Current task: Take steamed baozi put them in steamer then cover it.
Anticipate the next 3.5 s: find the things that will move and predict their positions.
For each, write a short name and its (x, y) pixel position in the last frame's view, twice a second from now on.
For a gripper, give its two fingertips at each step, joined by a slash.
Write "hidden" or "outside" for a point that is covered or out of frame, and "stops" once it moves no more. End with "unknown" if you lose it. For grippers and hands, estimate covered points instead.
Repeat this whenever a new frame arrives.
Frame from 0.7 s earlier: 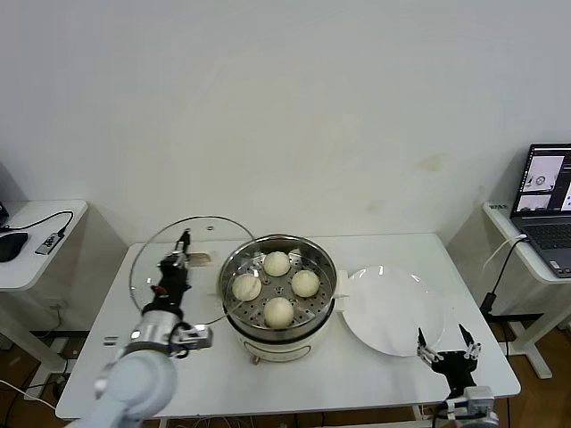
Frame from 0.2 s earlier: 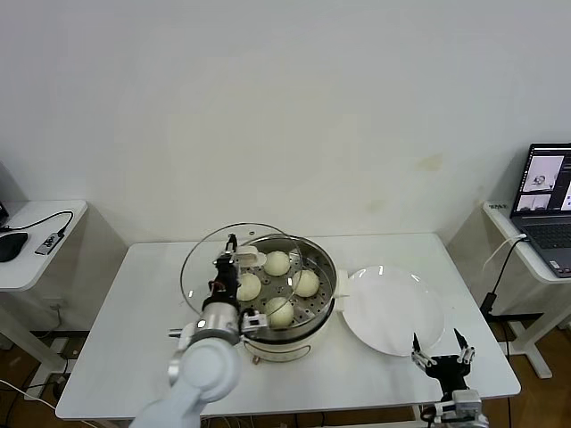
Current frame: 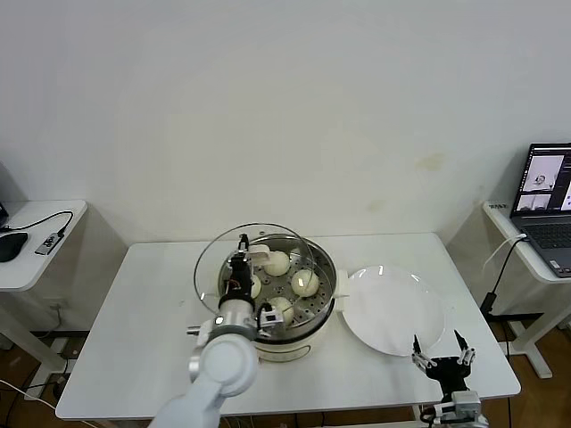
glass steamer lid: (254, 276) (268, 279) (277, 281) stops
robot's left gripper: (243, 233)/(244, 236) (265, 239)/(265, 242) (270, 240)/(271, 243) (275, 242)/(275, 245) (276, 243)/(276, 246) (278, 242)/(279, 248) (271, 240)/(275, 262) (240, 252)/(256, 280)
robot's right gripper: (451, 329)/(413, 333) (453, 331)/(414, 335) (450, 334)/(412, 338) (448, 334)/(410, 338) (446, 334)/(408, 339) (444, 335)/(407, 340) stops

